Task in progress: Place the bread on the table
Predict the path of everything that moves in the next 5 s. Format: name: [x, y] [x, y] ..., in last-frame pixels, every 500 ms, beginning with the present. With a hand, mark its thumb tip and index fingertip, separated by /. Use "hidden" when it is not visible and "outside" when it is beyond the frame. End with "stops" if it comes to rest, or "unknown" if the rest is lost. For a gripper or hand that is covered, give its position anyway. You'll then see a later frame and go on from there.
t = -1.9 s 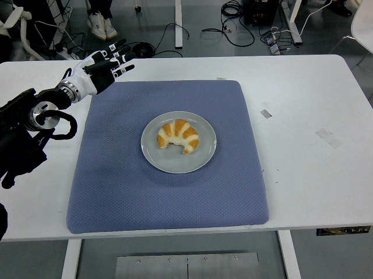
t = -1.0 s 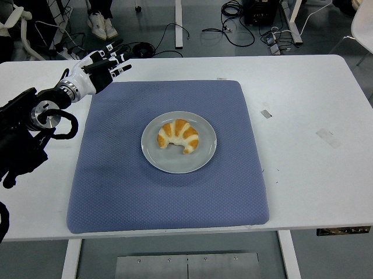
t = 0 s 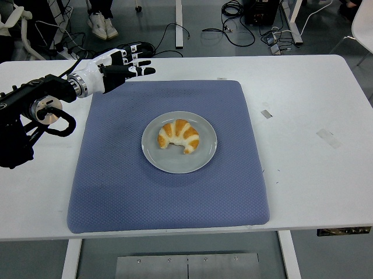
croissant bread: [178, 135] [178, 135] [178, 135] [178, 135] [178, 135] [178, 135] [178, 135] [177, 140] [177, 129] [160, 116] [139, 103]
black and white robot hand: [154, 71]/[142, 45] [160, 91]/[154, 54] [160, 109]/[164, 64] [161, 130]/[178, 83] [158, 142]/[181, 98] [168, 149]/[191, 107] [173, 150]/[194, 114] [176, 151]/[192, 128] [176, 139]/[191, 120] [159, 126]/[173, 107] [139, 113]/[151, 94]

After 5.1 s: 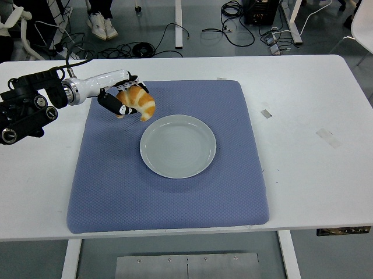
croissant bread: [136, 102] [123, 100] [122, 103] [120, 108] [121, 108] [121, 108] [126, 105] [123, 108] stops
black and white robot hand: [136, 111]/[148, 92] [124, 109]/[134, 91] [123, 113]/[132, 94] [121, 117]/[130, 98] [122, 116]/[130, 97] [122, 116]/[131, 97] [122, 116]/[131, 87] [124, 104]/[125, 64] [126, 91]/[117, 51] [128, 89]/[119, 49] [131, 81]/[114, 50]

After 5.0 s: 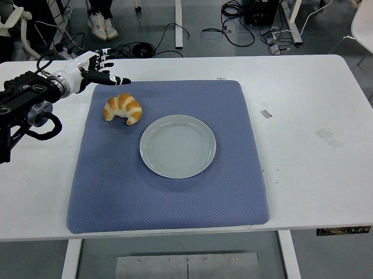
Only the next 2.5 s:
black and white robot hand: [131, 81]/[114, 50] [123, 65]/[104, 41] [124, 56]/[108, 38] [121, 49]/[112, 33] [124, 46]/[111, 36] [118, 42]/[105, 33]

